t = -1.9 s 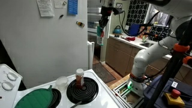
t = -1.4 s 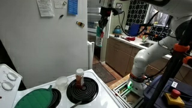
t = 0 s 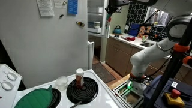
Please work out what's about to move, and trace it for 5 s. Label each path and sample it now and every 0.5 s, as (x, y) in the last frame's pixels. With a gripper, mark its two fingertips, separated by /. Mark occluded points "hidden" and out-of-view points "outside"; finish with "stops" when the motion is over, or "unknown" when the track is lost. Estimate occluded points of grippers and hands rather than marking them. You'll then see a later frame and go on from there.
teal, red and white food pouch: (108, 21) (108, 21) (107, 14) (104, 4) (101, 1) (98, 2) (98, 5) stops
gripper: (110, 17)/(110, 17) (110, 17)/(110, 17) (109, 10)/(109, 10) outside outside outside (100, 2)/(99, 2) (99, 5)/(99, 5) (104, 1)/(100, 2) outside outside

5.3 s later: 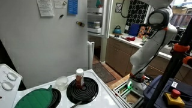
teal, red and white food pouch: (98, 6) (98, 6) (98, 6) (98, 6) (98, 6) (98, 6) (98, 6) (98, 6) (98, 6) (97, 6) (93, 5)
gripper: outside outside (112, 6)/(106, 5) (112, 11)/(106, 10) (114, 12)/(108, 11) (116, 14)/(111, 13) (115, 17)/(111, 16) (114, 20)/(111, 18) (111, 19)/(108, 18) (110, 20)/(108, 18) (108, 19)/(107, 16)

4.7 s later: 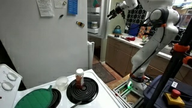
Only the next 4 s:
teal, red and white food pouch: (95, 5) (90, 5) hidden hidden hidden hidden hidden hidden hidden
white freezer door: (97, 18) (94, 18) (93, 18) (92, 19) (90, 19) (89, 19) stops
gripper: (109, 20)/(107, 17) (108, 16)/(107, 13) (113, 10)/(112, 8) (109, 10)/(109, 8) (100, 12)/(101, 10) (95, 11)/(96, 9) (91, 11)/(93, 9) (95, 12)/(97, 10) (102, 14)/(104, 12)

